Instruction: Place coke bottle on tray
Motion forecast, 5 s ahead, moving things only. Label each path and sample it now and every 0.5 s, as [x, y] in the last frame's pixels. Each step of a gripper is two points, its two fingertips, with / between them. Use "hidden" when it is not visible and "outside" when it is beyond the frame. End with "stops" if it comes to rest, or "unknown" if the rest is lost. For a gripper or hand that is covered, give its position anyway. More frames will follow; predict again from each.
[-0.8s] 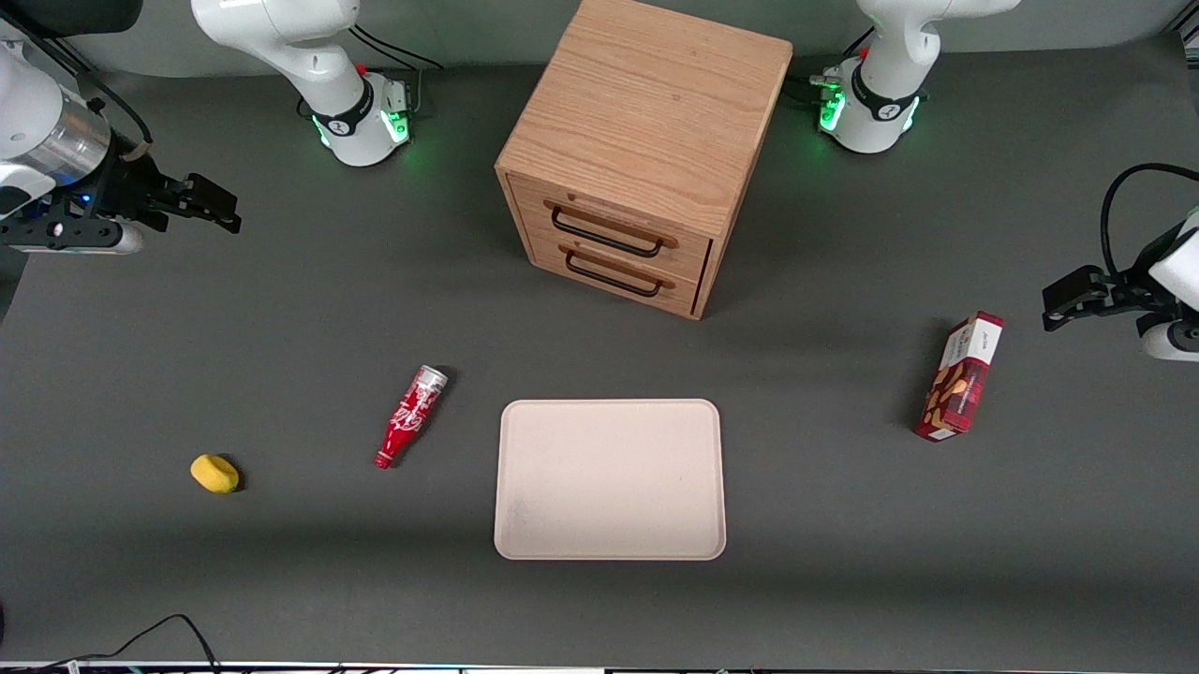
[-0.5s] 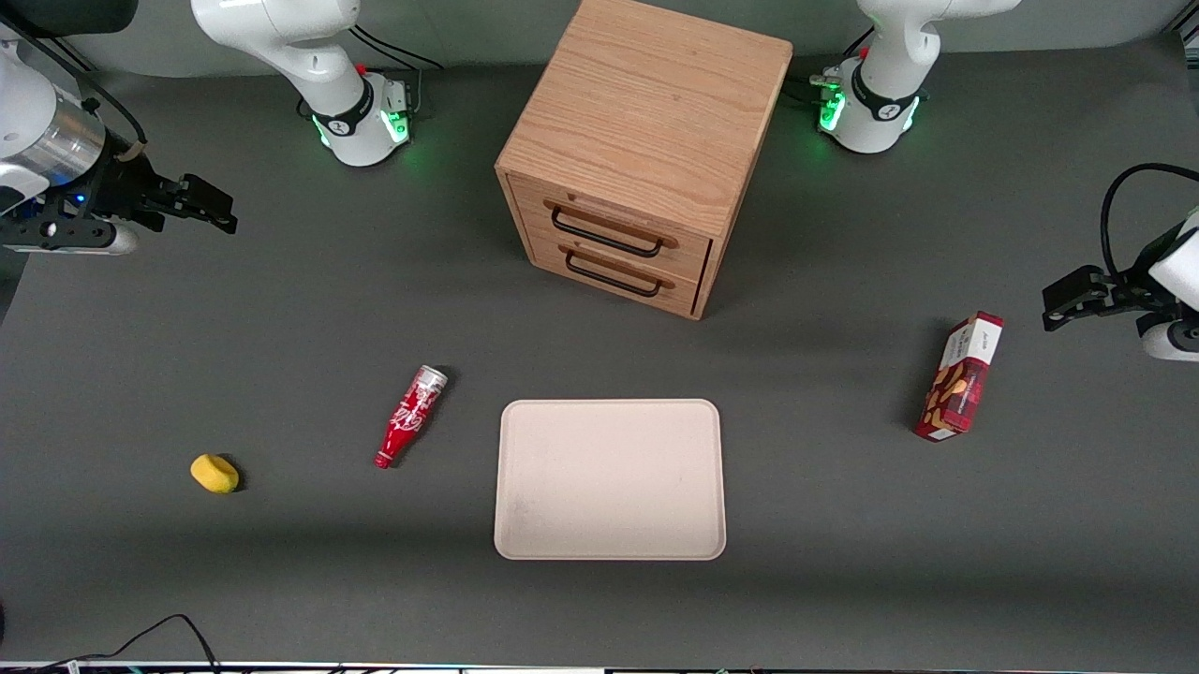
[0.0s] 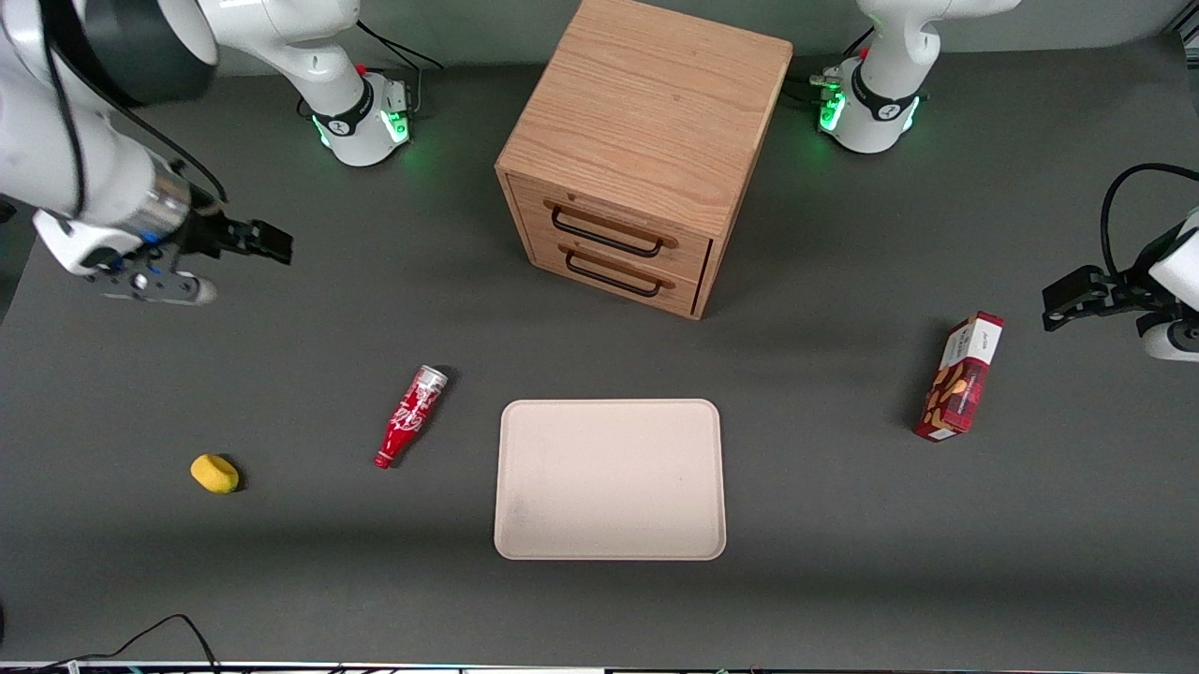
red coke bottle: [412, 414] [412, 414] [412, 414] [412, 414] [412, 414] [409, 413] [376, 386] [319, 336] [261, 286] [332, 331] [424, 392]
gripper: [223, 252]/[288, 258] [309, 321]/[364, 337] [360, 361]/[407, 382] [378, 384]/[419, 409] [385, 390]/[424, 415] [392, 397]/[420, 415] [389, 398]/[412, 414] [351, 347]/[380, 362] [244, 266]/[282, 276] [269, 303]/[308, 312] [394, 366]/[431, 371]

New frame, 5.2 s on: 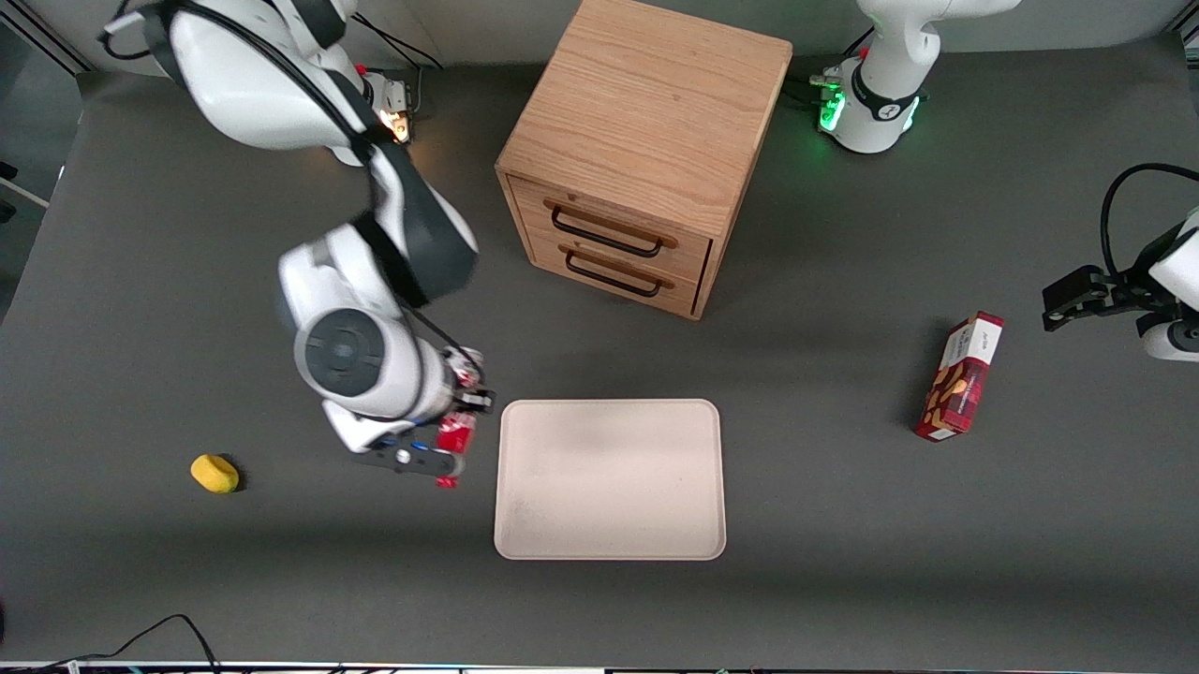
red coke bottle: [459, 416] [486, 438] [512, 461] [524, 473] [524, 476] [529, 476] [536, 476] [536, 476] [526, 476] [528, 476] [540, 476]
gripper: [437, 399]/[472, 404] [490, 444]/[522, 448] [501, 460]/[532, 461] [507, 467]/[536, 468] [501, 469]/[534, 470] [492, 469]/[543, 471] [491, 469]/[543, 471] [491, 470]/[542, 472] [475, 472]/[527, 470] [469, 461]/[522, 459] [449, 431]/[507, 430]

